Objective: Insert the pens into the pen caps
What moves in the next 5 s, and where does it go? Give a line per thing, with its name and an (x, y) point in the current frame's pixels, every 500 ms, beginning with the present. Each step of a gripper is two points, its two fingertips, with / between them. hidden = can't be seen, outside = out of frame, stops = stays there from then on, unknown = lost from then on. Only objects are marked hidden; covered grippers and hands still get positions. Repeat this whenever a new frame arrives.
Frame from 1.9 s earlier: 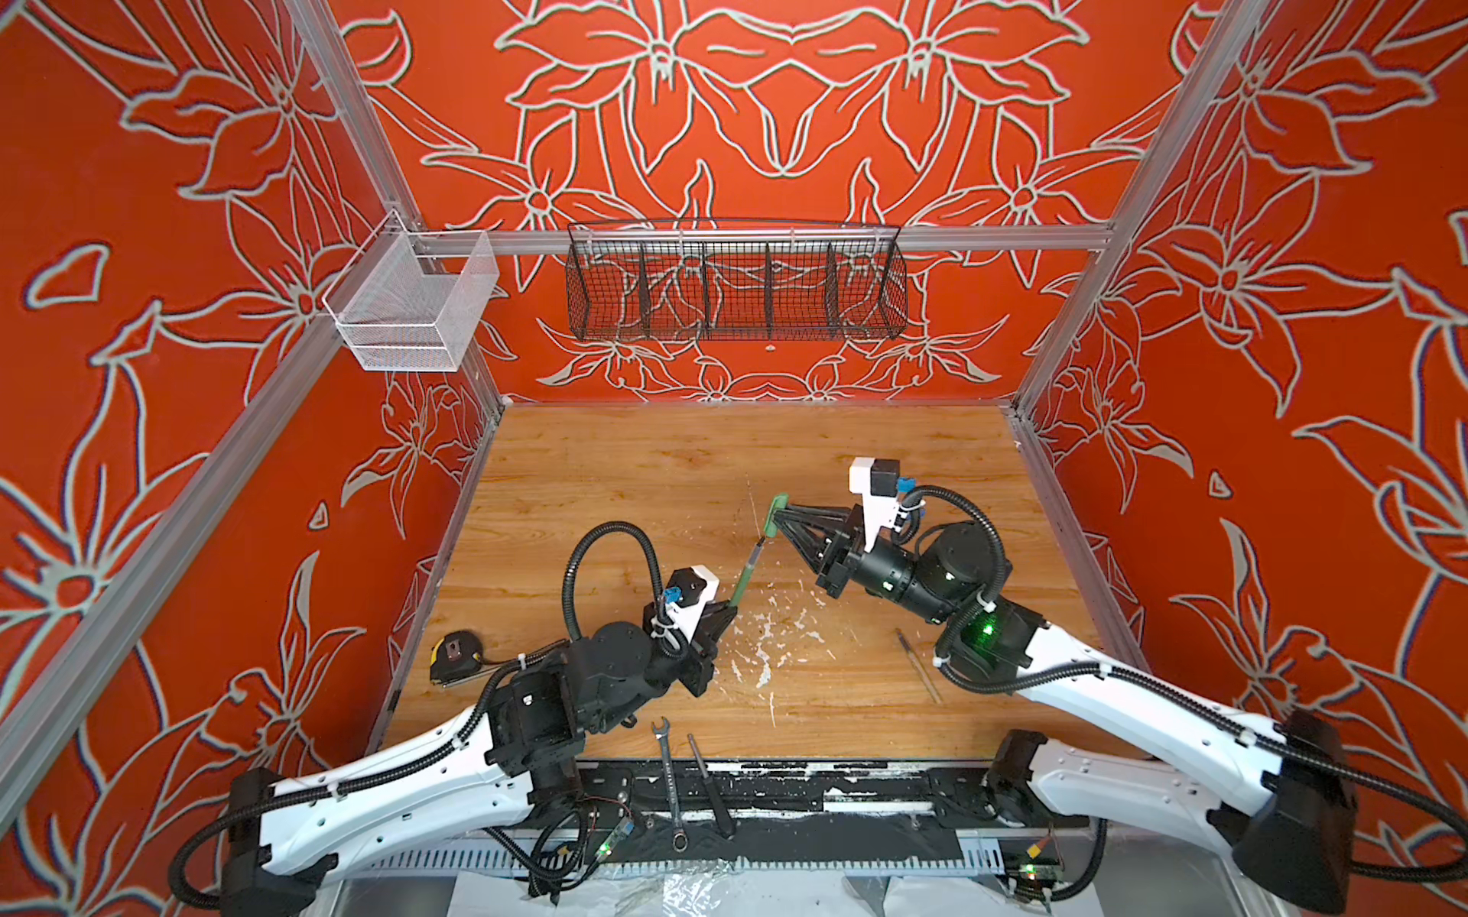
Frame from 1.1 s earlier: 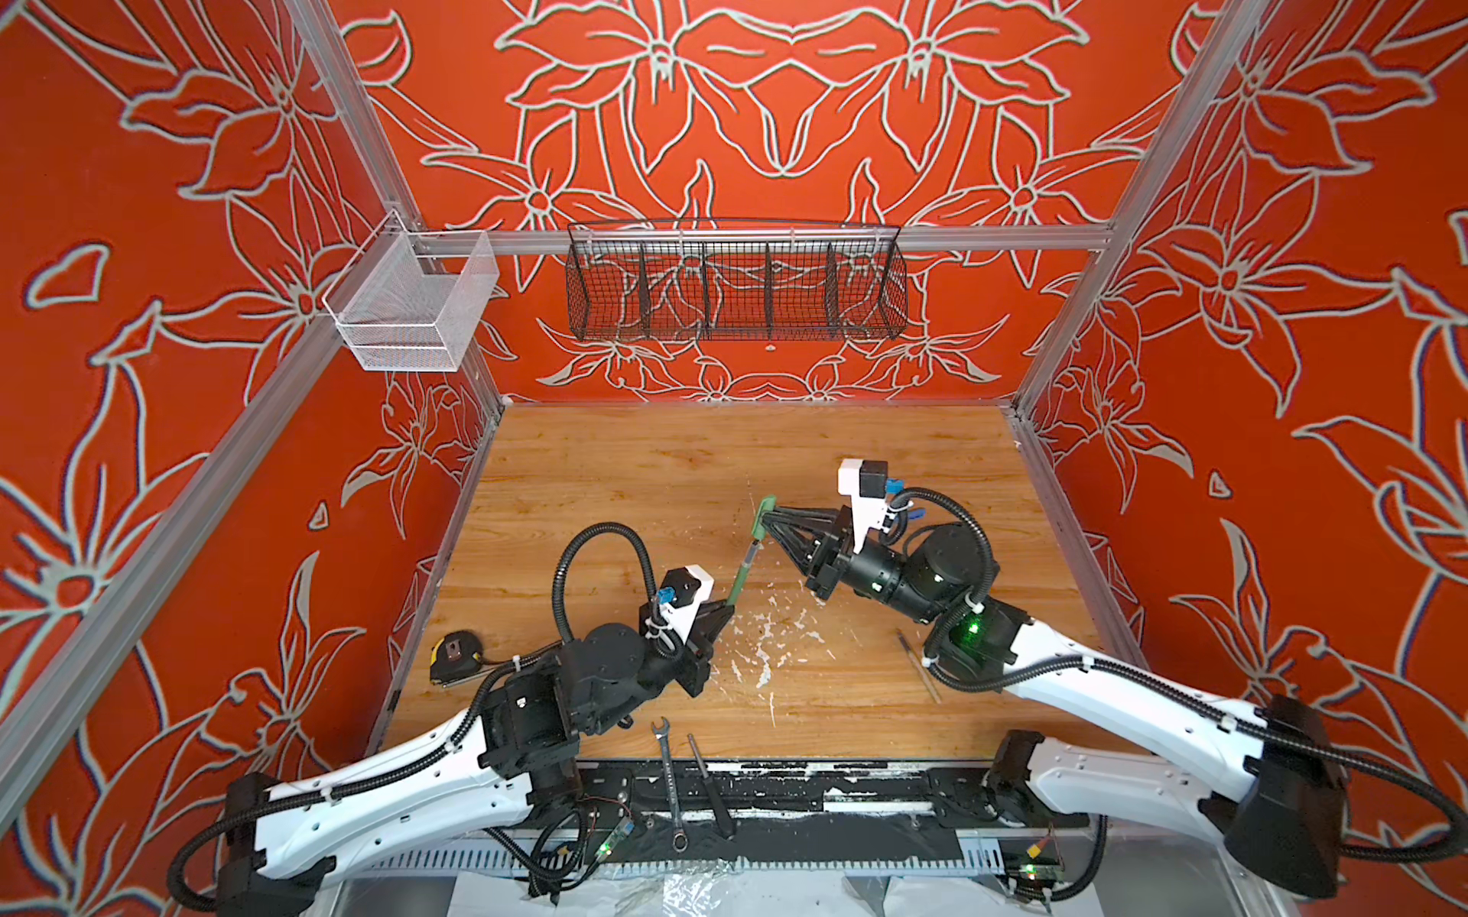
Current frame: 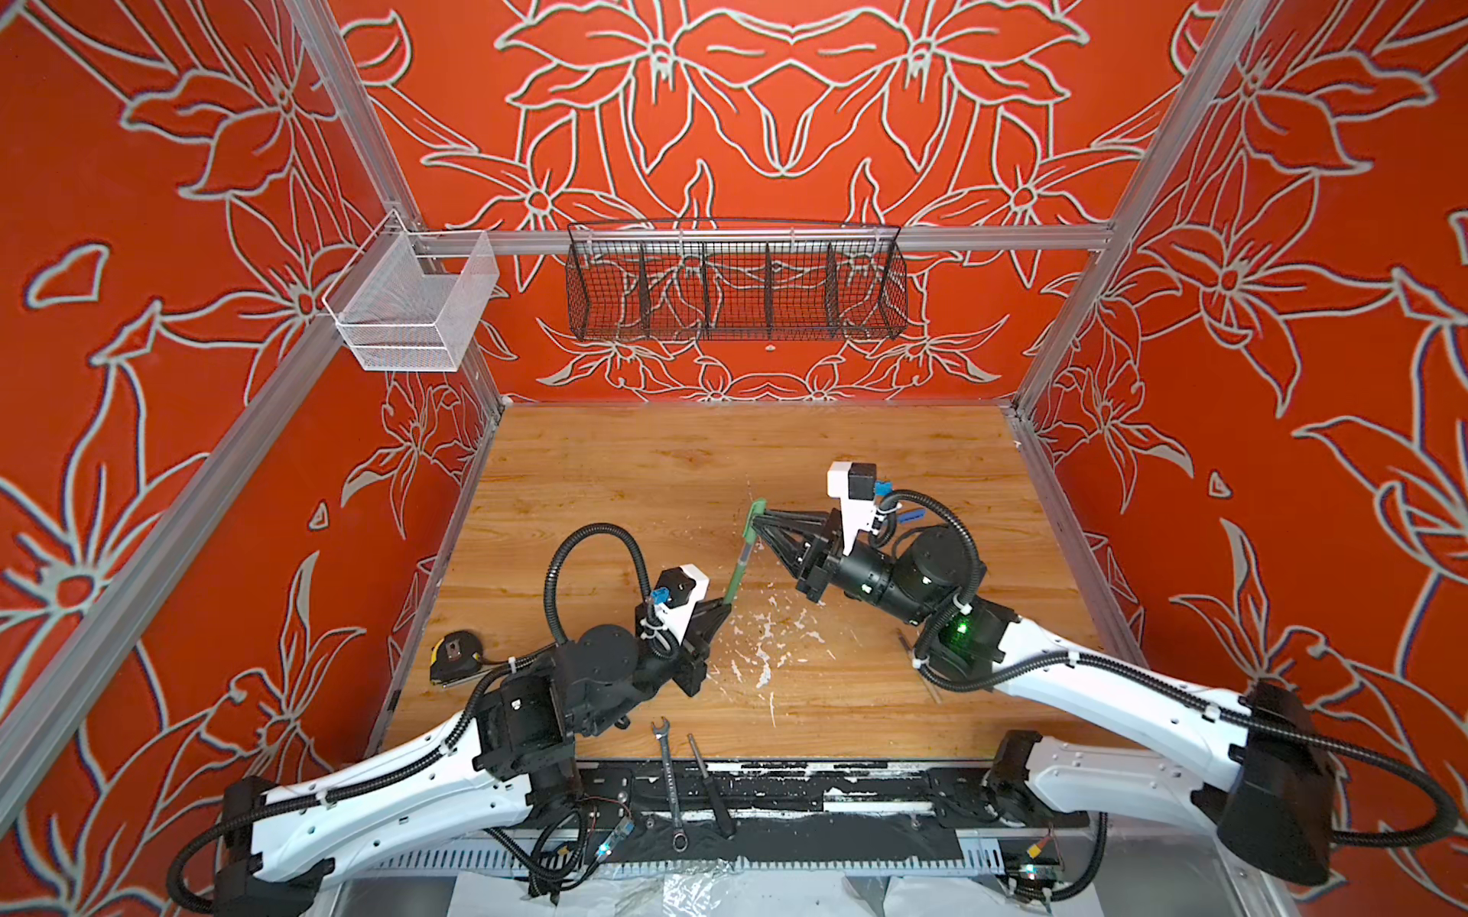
green pen: (739, 571) (739, 571) (739, 571) (739, 568) (743, 562) (748, 566) (752, 571) (771, 548) (776, 563) (773, 564) (762, 559)
green pen cap: (752, 520) (754, 522) (755, 523) (753, 529) (759, 527) (762, 534) (766, 539) (782, 509) (787, 520) (785, 521) (773, 514)
left gripper: (723, 598)/(732, 605) (723, 598)/(732, 605) (723, 598)/(732, 605) (723, 596)/(732, 602) (725, 589)/(734, 596) (729, 594)/(736, 603) (734, 601)/(741, 610) (695, 575)/(741, 624) (715, 577)/(747, 621) (745, 584)/(763, 616) (751, 590)/(765, 615)
right gripper: (757, 511)/(752, 523) (758, 512)/(754, 524) (759, 514)/(755, 525) (757, 521)/(752, 533) (764, 530)/(750, 552) (766, 543)/(752, 580) (750, 552)/(739, 571) (764, 527)/(757, 536) (767, 541)/(762, 550) (764, 541)/(760, 551) (752, 534)/(747, 545)

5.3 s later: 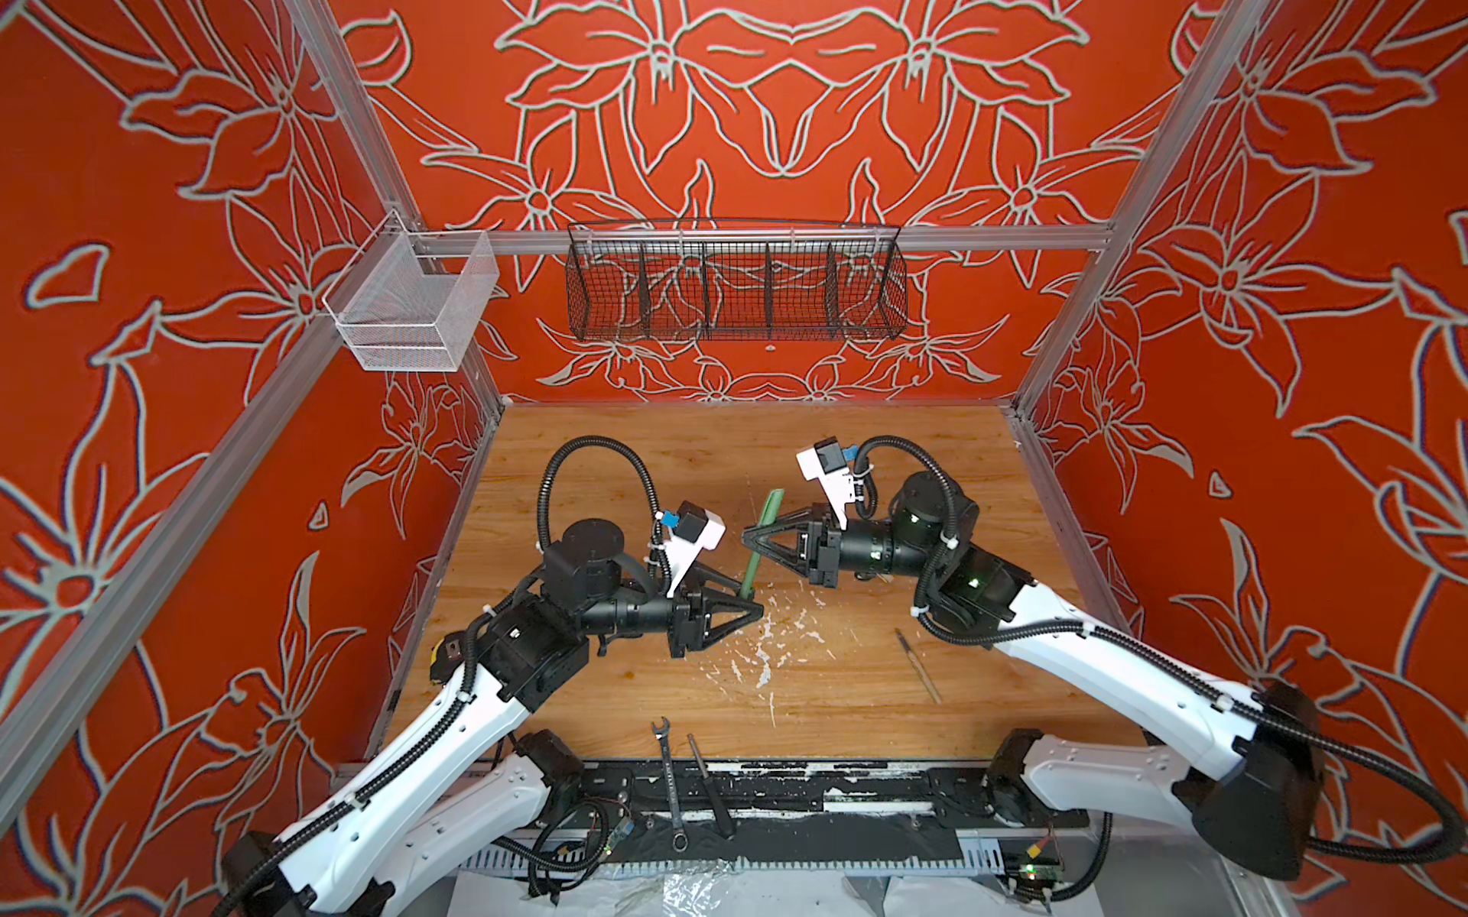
right gripper: (748, 530)/(743, 541) (748, 530)/(743, 541) (752, 532)/(747, 543) (752, 532)/(748, 543) (752, 533)/(748, 546) (787, 533)/(777, 553) (804, 517)/(788, 543) (791, 501)/(774, 526) (775, 498)/(763, 516) (773, 501)/(766, 512) (790, 498)/(784, 509)

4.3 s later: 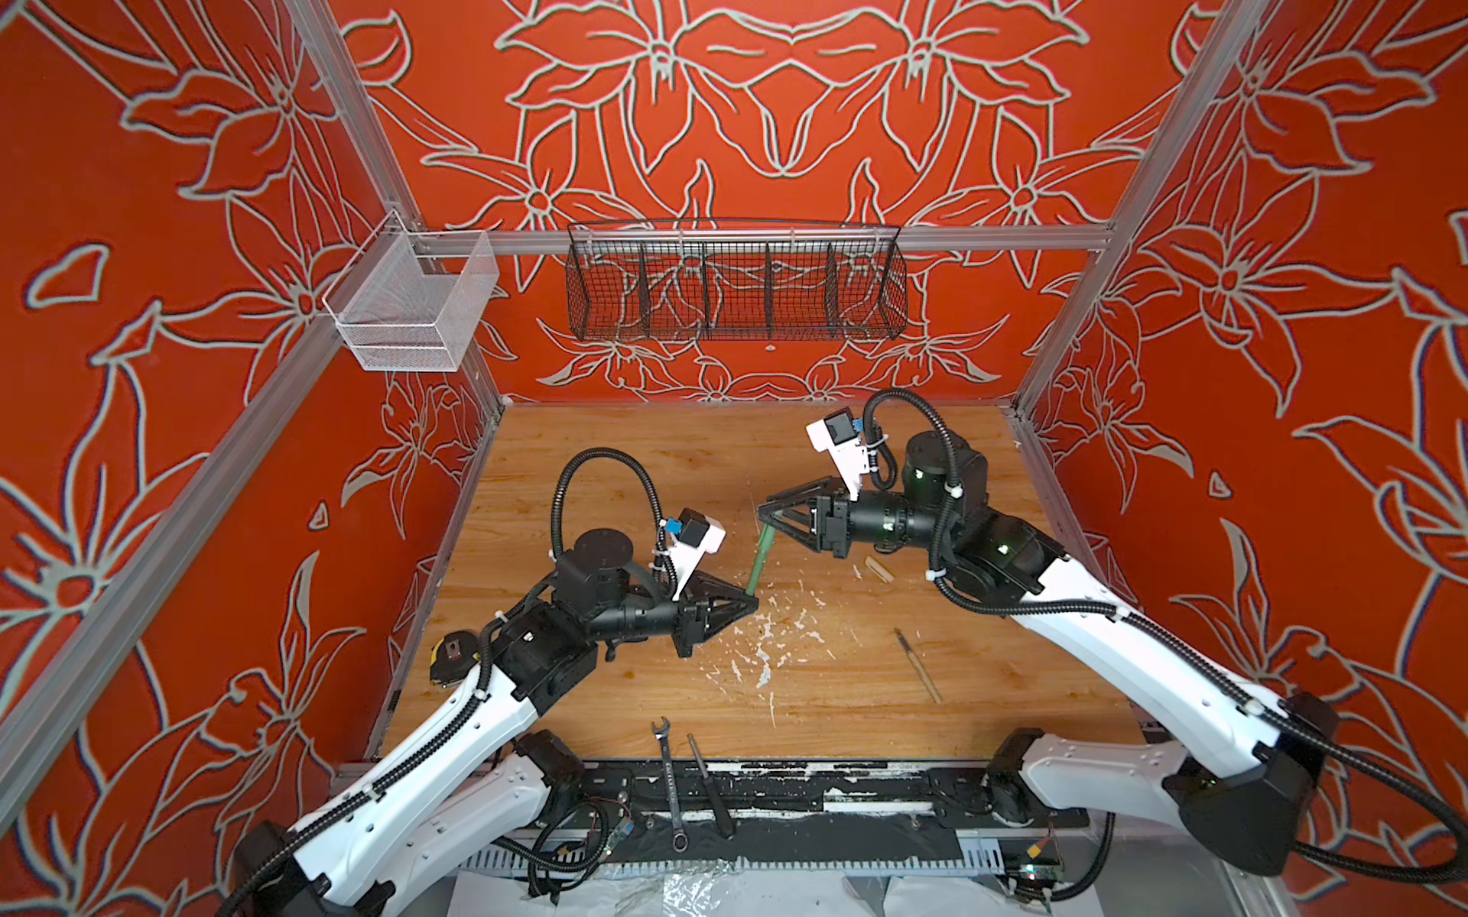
green pen: (759, 559) (772, 554) (786, 549) (792, 546) (790, 546) (790, 583) (793, 657) (814, 604) (802, 576) (796, 566) (800, 557)
green pen cap: (771, 525) (786, 522) (801, 520) (807, 517) (802, 514) (800, 549) (798, 621) (822, 567) (813, 539) (807, 530) (813, 524)
left gripper: (752, 596)/(759, 603) (763, 590)/(770, 598) (773, 584)/(780, 592) (780, 580)/(787, 589) (780, 580)/(787, 587) (779, 549)/(785, 558) (778, 481)/(781, 490) (750, 541)/(774, 565) (772, 591)/(791, 613) (787, 603)/(798, 617) (788, 593)/(795, 602)
right gripper: (766, 502)/(759, 514) (783, 499)/(777, 510) (800, 497)/(794, 506) (807, 493)/(802, 503) (800, 489)/(795, 498) (796, 522)/(792, 531) (792, 589)/(790, 599) (819, 535)/(817, 544) (810, 509)/(807, 518) (804, 501)/(799, 511) (810, 496)/(806, 505)

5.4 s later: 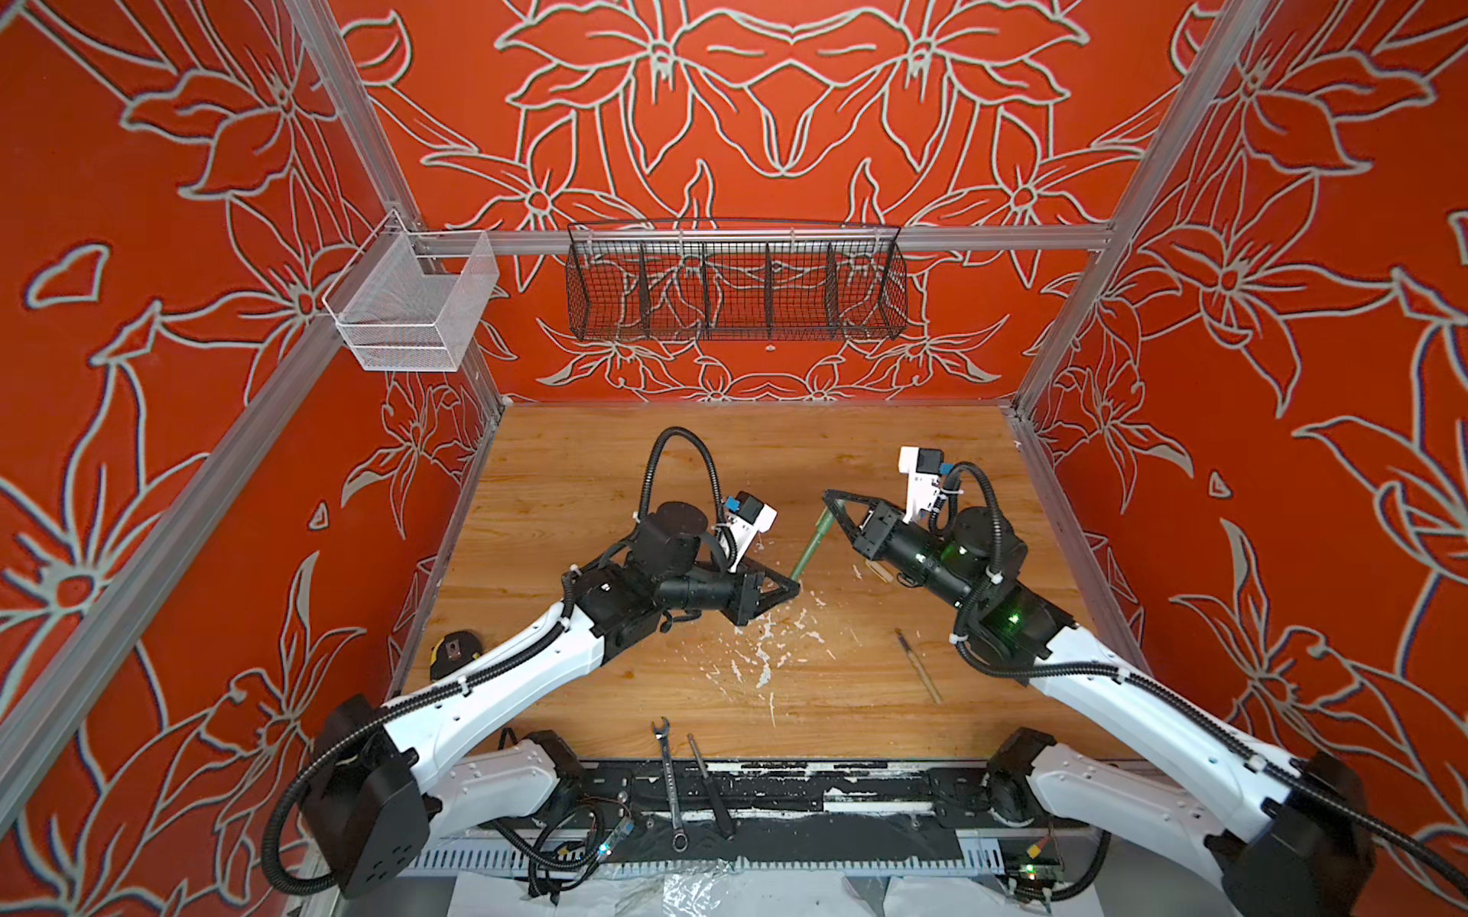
green pen: (810, 548) (789, 527) (787, 537) (799, 538) (772, 570) stops
green pen cap: (826, 520) (819, 520) (813, 556) (827, 549) (804, 570) (803, 573) (803, 569) (808, 562) stops
left gripper: (794, 582)/(801, 591) (766, 543)/(773, 552) (760, 504)/(765, 513) (740, 549)/(745, 556) (738, 568)/(746, 579) (741, 581)/(756, 600) stops
right gripper: (828, 491)/(826, 500) (823, 500)/(821, 509) (809, 548)/(805, 555) (823, 540)/(817, 548) (800, 561)/(794, 570) (798, 564)/(794, 573) (798, 560)/(794, 569) (804, 551)/(799, 560) (807, 554)/(802, 563) (807, 549)/(802, 558) (811, 541)/(805, 551)

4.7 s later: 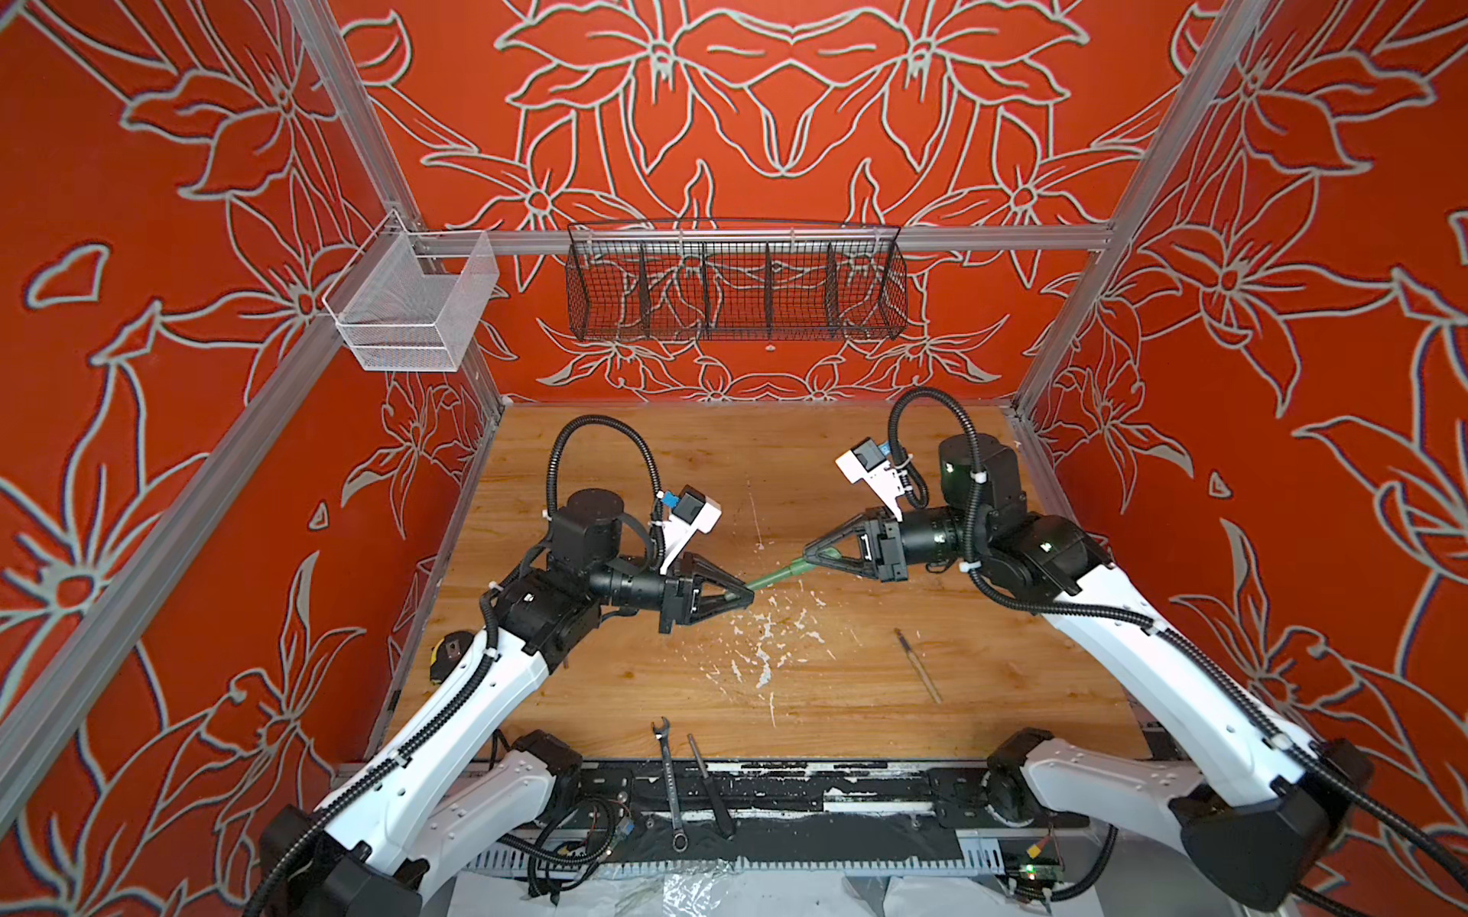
green pen: (778, 575) (777, 567) (776, 560) (776, 554) (778, 551) (782, 542) (791, 523) (795, 534) (798, 545) (803, 550) (811, 544)
green pen cap: (812, 562) (808, 552) (803, 542) (802, 536) (805, 532) (806, 518) (812, 497) (817, 507) stops
left gripper: (748, 587)/(755, 598) (748, 582)/(754, 594) (748, 578)/(753, 590) (749, 575)/(754, 586) (753, 574)/(758, 584) (758, 565)/(765, 577) (775, 550)/(782, 559) (752, 539)/(774, 556) (729, 552)/(748, 565) (713, 572)/(722, 577) (712, 575)/(721, 582)
right gripper: (810, 548)/(805, 557) (811, 536)/(805, 547) (813, 525)/(805, 538) (809, 513)/(801, 525) (798, 500)/(793, 509) (797, 486)/(793, 494) (805, 461)/(801, 468) (813, 469)/(809, 476) (804, 485)/(804, 494) (791, 500)/(799, 511) (797, 502)/(807, 511)

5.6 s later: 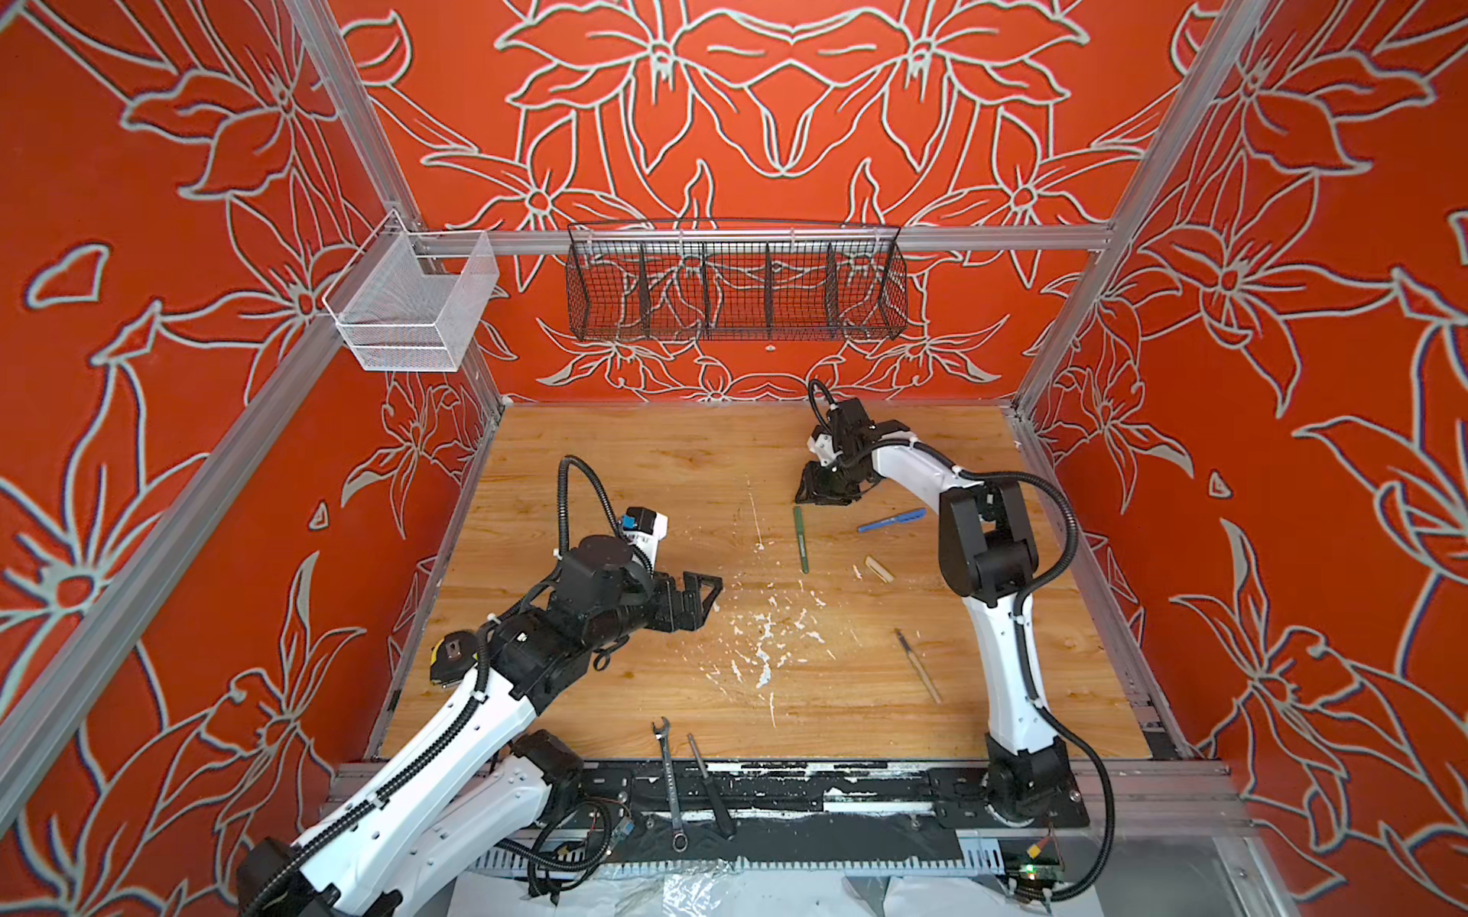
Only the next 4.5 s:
tan pen: (917, 665) (917, 665) (917, 665) (917, 665) (910, 668) (897, 672) (870, 663) (843, 654) stops
left gripper: (713, 578)/(723, 582) (708, 568)/(718, 574) (704, 574)/(713, 580) (702, 580)/(711, 587) (700, 583)/(709, 590) (696, 589)/(706, 596) (698, 593)/(707, 600) (705, 603)/(714, 610) (729, 624)/(739, 633) (750, 637)/(759, 649)
right gripper: (796, 497)/(810, 502) (847, 534)/(856, 548) (886, 607)/(892, 625) (896, 666)/(915, 676) (892, 679)/(914, 685) (887, 680)/(902, 689) (865, 671)/(875, 679) (839, 665)/(848, 673) (837, 641)/(846, 657) (844, 617)/(853, 640)

